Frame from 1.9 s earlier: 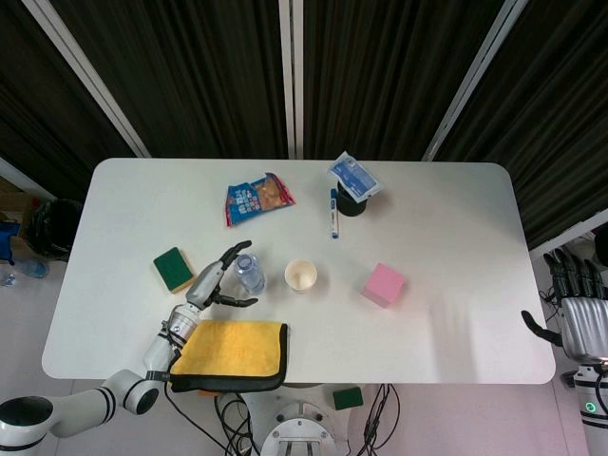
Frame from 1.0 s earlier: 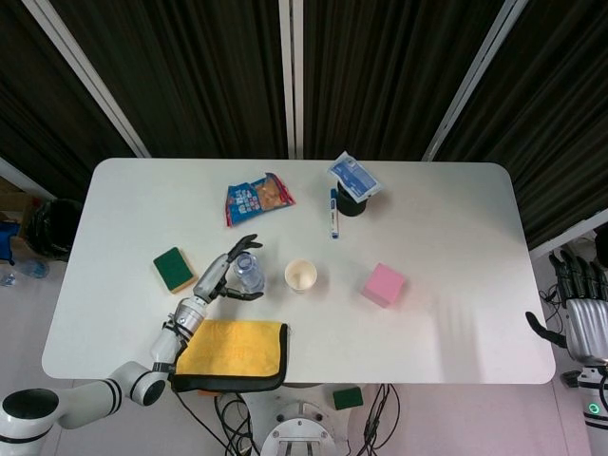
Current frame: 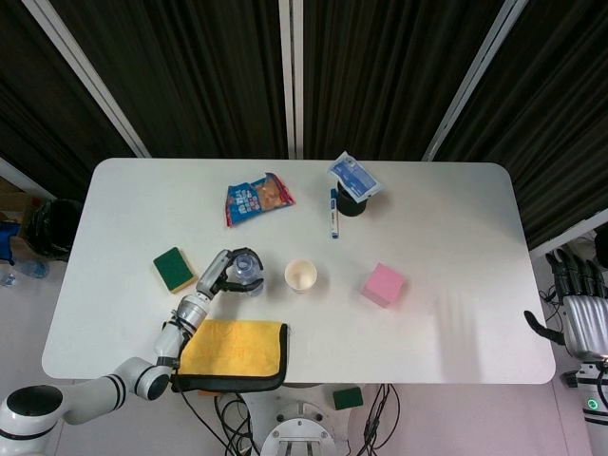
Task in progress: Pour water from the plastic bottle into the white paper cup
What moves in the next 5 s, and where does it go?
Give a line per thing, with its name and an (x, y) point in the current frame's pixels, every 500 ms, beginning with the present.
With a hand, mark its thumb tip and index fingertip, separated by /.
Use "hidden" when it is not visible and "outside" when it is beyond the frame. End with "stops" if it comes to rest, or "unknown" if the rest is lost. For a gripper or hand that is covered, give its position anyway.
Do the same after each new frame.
clear plastic bottle: (249, 274) (246, 271) (244, 266) (244, 259) (255, 256) (263, 256) (266, 252) (266, 248) (267, 245) stops
left robot hand: (263, 280)/(262, 269) (262, 277)/(260, 265) (261, 271)/(259, 256) (261, 268)/(265, 244) (269, 268)/(276, 241) (276, 271)/(289, 244) (280, 269)/(295, 242) (282, 268)/(296, 242) stops
right robot hand: (524, 312)/(547, 254) (533, 308)/(559, 249) (536, 307)/(563, 249) (536, 308)/(561, 250) stops

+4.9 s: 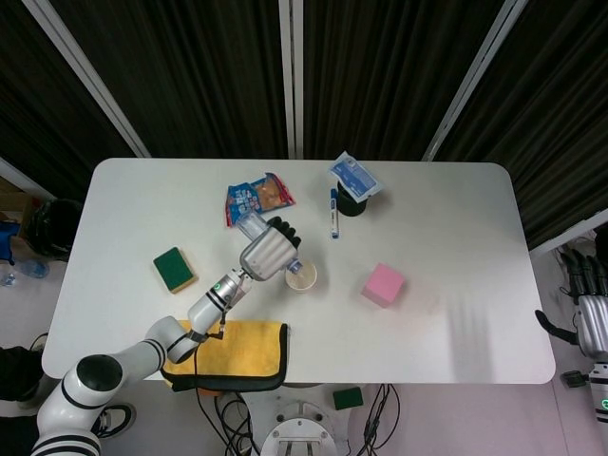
clear plastic bottle: (268, 242) (268, 242) (275, 246) (265, 250) (245, 255) (237, 259) stops
left robot hand: (284, 264)/(300, 240) (284, 263)/(298, 236) (283, 264)/(299, 233) (284, 258)/(283, 237) (265, 258)/(260, 247) (258, 262)/(252, 253) (257, 264)/(253, 248) (257, 265)/(254, 238) (255, 267)/(246, 223) (240, 268)/(226, 218) (195, 277)/(179, 224)
right robot hand: (536, 311)/(562, 254) (534, 311)/(560, 254) (533, 311)/(559, 254) (529, 310)/(553, 253) (526, 311)/(549, 253) (522, 312)/(545, 254) (523, 311)/(547, 253) stops

